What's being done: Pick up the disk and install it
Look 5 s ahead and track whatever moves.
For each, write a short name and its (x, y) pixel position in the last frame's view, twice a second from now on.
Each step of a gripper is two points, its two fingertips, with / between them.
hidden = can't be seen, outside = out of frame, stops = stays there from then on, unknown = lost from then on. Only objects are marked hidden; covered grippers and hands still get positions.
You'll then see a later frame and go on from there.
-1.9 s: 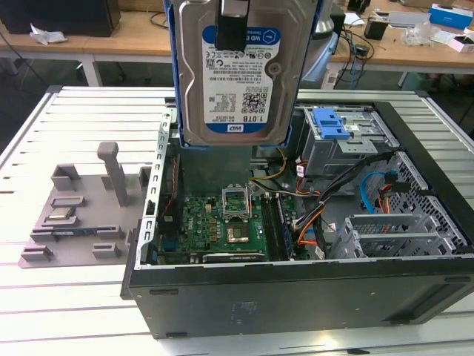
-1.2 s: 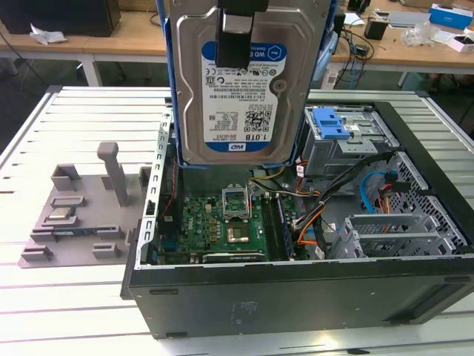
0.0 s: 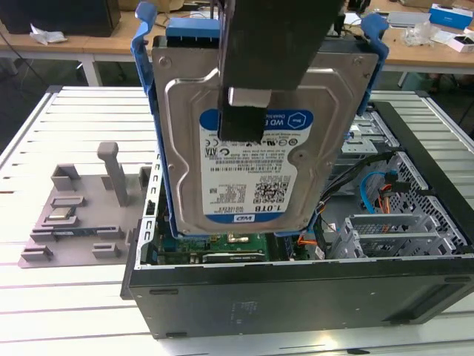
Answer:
hard drive in blue caddy: (253, 144) (257, 166) (261, 178) (264, 185) (272, 181) (280, 177) (288, 174) (296, 171) (303, 172) (309, 173) (318, 172)
gripper: (227, 110)/(228, 141) (229, 130)/(231, 166) (230, 147)/(233, 187) (232, 146)/(235, 186) (233, 146)/(235, 185) (240, 144)/(243, 182) (254, 139)/(259, 175) (267, 134)/(273, 167) (276, 135)/(283, 165) (281, 140)/(288, 169) (287, 146)/(294, 174)

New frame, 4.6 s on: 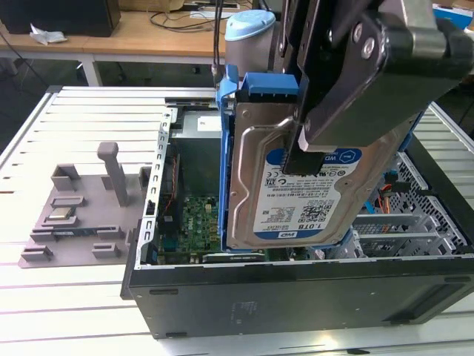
hard drive in blue caddy: (310, 173) (320, 171) (330, 170) (339, 168) (347, 166) (352, 165) (356, 164) (361, 164) (365, 164) (368, 165) (371, 166)
gripper: (281, 142)/(288, 171) (289, 146)/(296, 174) (306, 143)/(314, 168) (320, 140)/(329, 163) (327, 139)/(336, 161) (333, 138)/(342, 160) (338, 138)/(348, 160) (343, 139)/(352, 160) (348, 141)/(358, 161) (352, 142)/(362, 162) (356, 144)/(366, 164)

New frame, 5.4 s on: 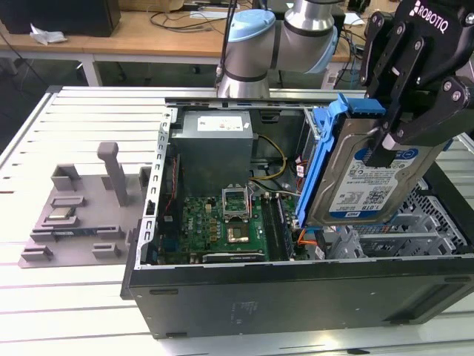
hard drive in blue caddy: (373, 168) (375, 170) (377, 173) (382, 174) (396, 172) (410, 169) (414, 171) (418, 173) (421, 175) (423, 177) (423, 179)
gripper: (357, 145)/(368, 165) (359, 147)/(369, 167) (360, 151)/(369, 170) (368, 151)/(379, 170) (384, 148)/(395, 166) (398, 147)/(410, 165) (404, 148)/(415, 165) (405, 152)/(417, 169) (409, 153)/(421, 170) (412, 156)/(423, 173) (413, 157)/(425, 175)

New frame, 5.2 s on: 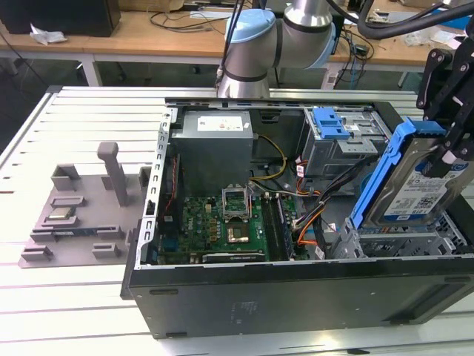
hard drive in blue caddy: (423, 179) (423, 179) (422, 181) (420, 184) (414, 192) (409, 199) (406, 203) (404, 205) (389, 230) (380, 245) (380, 245)
gripper: (413, 158)/(425, 175) (413, 158)/(425, 175) (413, 159)/(425, 176) (411, 162)/(422, 179) (404, 171)/(415, 188) (400, 178)/(410, 195) (395, 184)/(405, 201) (395, 184)/(405, 201) (394, 182)/(407, 204) (396, 187)/(403, 199) (400, 193)/(400, 193)

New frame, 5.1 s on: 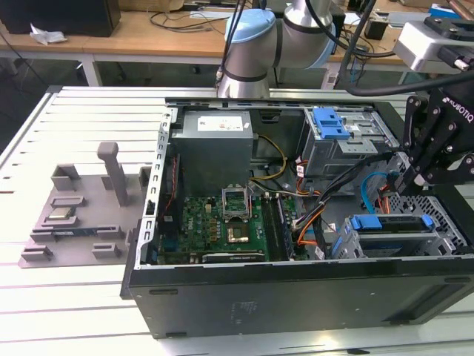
gripper: (400, 193)/(400, 193) (400, 193)/(400, 193) (400, 193)/(400, 193) (406, 191)/(406, 191) (412, 187)/(413, 188) (415, 186)/(415, 186) (413, 188)/(413, 189) (410, 186)/(411, 186) (408, 181)/(409, 181) (408, 181)/(409, 181) (405, 176)/(412, 187)

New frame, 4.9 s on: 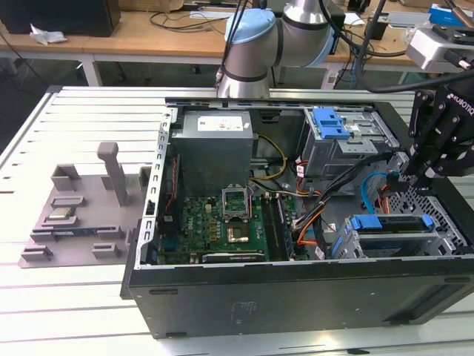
black SATA power connector: (401, 187) (401, 187) (401, 187) (401, 187) (401, 187) (401, 187) (401, 188) (401, 188) (401, 189) (407, 200) (411, 207)
gripper: (405, 176)/(412, 187) (404, 175)/(412, 186) (401, 174)/(408, 185) (399, 177)/(406, 187) (398, 178)/(404, 189) (396, 181)/(402, 192) (394, 184)/(400, 195) (395, 187)/(398, 193) (395, 188)/(398, 192) (402, 200)/(405, 204) (406, 208)/(408, 213)

